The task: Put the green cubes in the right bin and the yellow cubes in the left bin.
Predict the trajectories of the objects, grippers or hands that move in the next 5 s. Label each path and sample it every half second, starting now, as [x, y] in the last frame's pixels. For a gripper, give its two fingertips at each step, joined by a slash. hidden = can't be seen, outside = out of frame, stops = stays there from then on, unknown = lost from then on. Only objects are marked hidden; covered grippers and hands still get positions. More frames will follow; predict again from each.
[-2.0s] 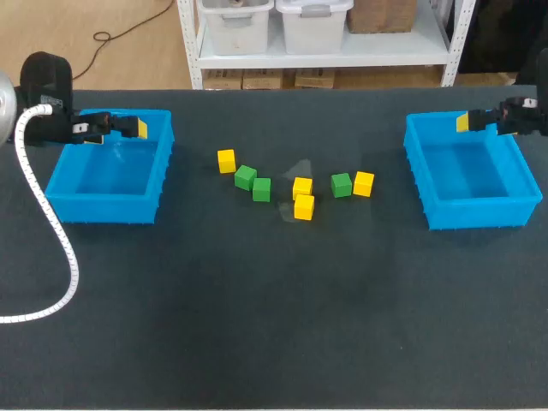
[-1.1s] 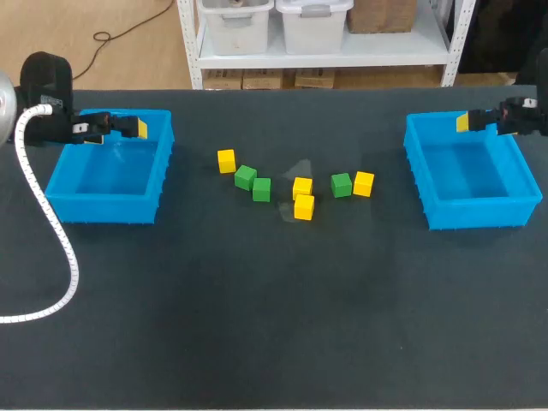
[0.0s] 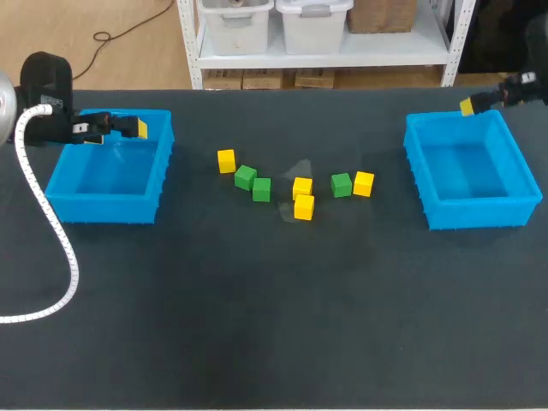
green cube: [342, 185] [342, 185] [342, 185] [342, 185] [342, 185] [342, 185] [342, 185] [341, 185] [340, 181] [337, 156] [345, 139]
robot's left gripper: [102, 140]/[143, 135] [102, 140]/[143, 135] [99, 139]/[140, 134] [70, 147]/[112, 139] [70, 149]/[112, 142] [74, 148]/[117, 143] [81, 149]/[124, 146] stops
robot's right gripper: [466, 110]/[503, 101] [416, 102]/[444, 75] [368, 123]/[378, 87] [351, 145]/[349, 111] [338, 152]/[343, 119] [345, 175]/[347, 143] [343, 199]/[346, 166] [341, 198]/[345, 162] [339, 197]/[343, 162] [339, 180]/[341, 167] [337, 119]/[342, 105]

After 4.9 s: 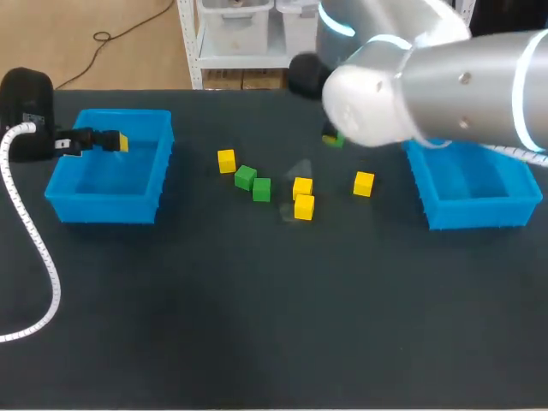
green cube: [334, 136] [388, 151] [443, 167] hidden hidden hidden hidden hidden hidden hidden [444, 163]
green cube: [262, 190] [262, 190] [262, 190] [262, 190] [262, 190] [262, 190] [262, 190] [262, 191] [264, 186] [296, 146] [347, 84]
robot's right gripper: [330, 136]/[334, 122] [404, 81]/[415, 69] [451, 135]/[471, 126] [362, 115]/[404, 88] [283, 147]/[308, 108] [280, 190]/[284, 149] [265, 193]/[271, 156] [265, 204]/[273, 169] [264, 195]/[271, 172] [267, 159]/[272, 147] [333, 83]/[344, 72]

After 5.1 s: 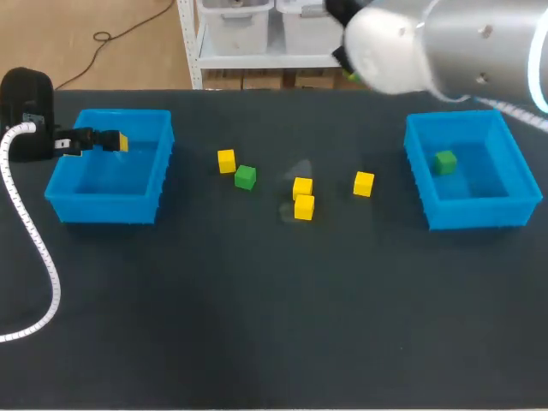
green cube: [357, 72] [427, 82] [467, 114] hidden hidden hidden hidden hidden hidden [470, 144] [470, 144]
green cube: [245, 177] [245, 177] [245, 177] [245, 177] [245, 177] [245, 177] [245, 177] [246, 178] hidden [356, 73] [438, 88]
robot's right gripper: [351, 74]/[363, 64] [420, 84]/[436, 77] [458, 119]/[476, 114] [395, 118]/[436, 98] [291, 142]/[320, 110] [249, 161]/[271, 131] [239, 174]/[260, 145] [243, 188]/[261, 161] [251, 171]/[260, 160] [325, 90]/[337, 83] [440, 76]/[457, 74]

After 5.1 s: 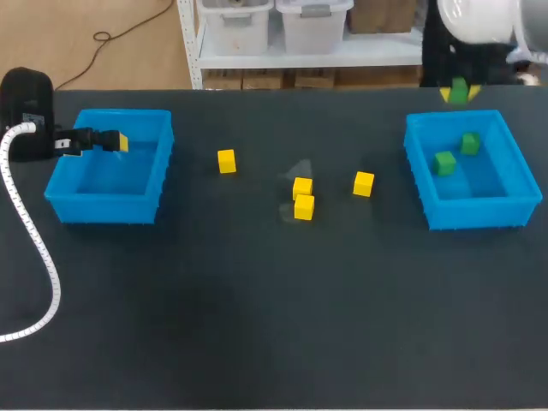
green cube: [459, 92] [457, 149] [444, 189] stops
robot's left gripper: [81, 152]/[123, 147] [81, 152]/[123, 147] [81, 152]/[123, 147] [70, 153]/[114, 158] [134, 132]/[180, 140] [183, 151]/[229, 155] [203, 164]/[249, 168] [209, 162]/[255, 167] [202, 162]/[249, 166] [193, 165]/[239, 166] [198, 168]/[242, 162]
robot's right gripper: [449, 96]/[466, 95] [445, 146]/[467, 146] [430, 151]/[481, 152] stops

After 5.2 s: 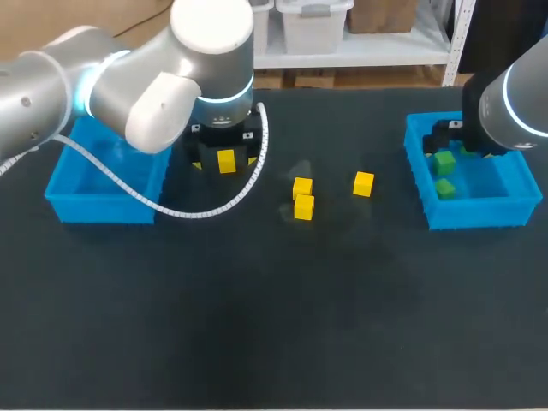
yellow cube: [227, 161] [194, 142] [156, 120] [126, 118] [107, 140] [93, 156] stops
yellow cube: [302, 189] [302, 189] [302, 189] [302, 189] [302, 189] [302, 189] [302, 189] [302, 189] [302, 189] [295, 176] [240, 131]
robot's left gripper: [200, 166]/[245, 163] [220, 168]/[235, 167] [172, 115]/[187, 112] [95, 139]/[113, 133] [123, 134]/[172, 128] [196, 152]/[244, 160] [261, 166]/[306, 181] [278, 171]/[322, 188] [273, 182]/[316, 197] [287, 185]/[302, 190] [235, 125]/[252, 127]

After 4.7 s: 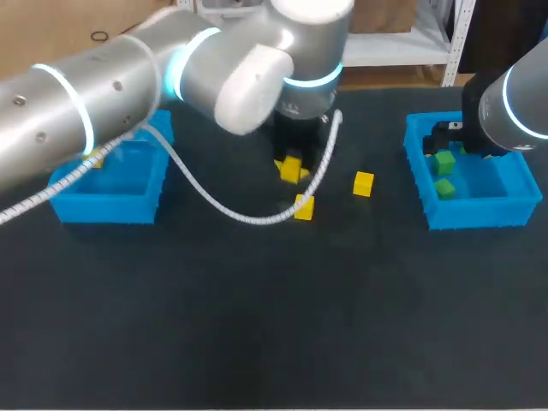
yellow cube: [291, 170] [214, 112] [133, 126] [112, 159] stops
yellow cube: [304, 207] [304, 207] [304, 207] [304, 207] [304, 207] [304, 207] [303, 207] [294, 197] [253, 161] [166, 125] [118, 121]
robot's left gripper: [282, 168]/[297, 173] [201, 113]/[218, 114] [99, 117]/[116, 113] [122, 128]/[172, 123] [208, 158]/[257, 165] [263, 185]/[308, 196] [274, 200]/[318, 215] [284, 197]/[305, 204] [250, 150]/[266, 152] [154, 114]/[171, 113] [91, 124]/[121, 121]

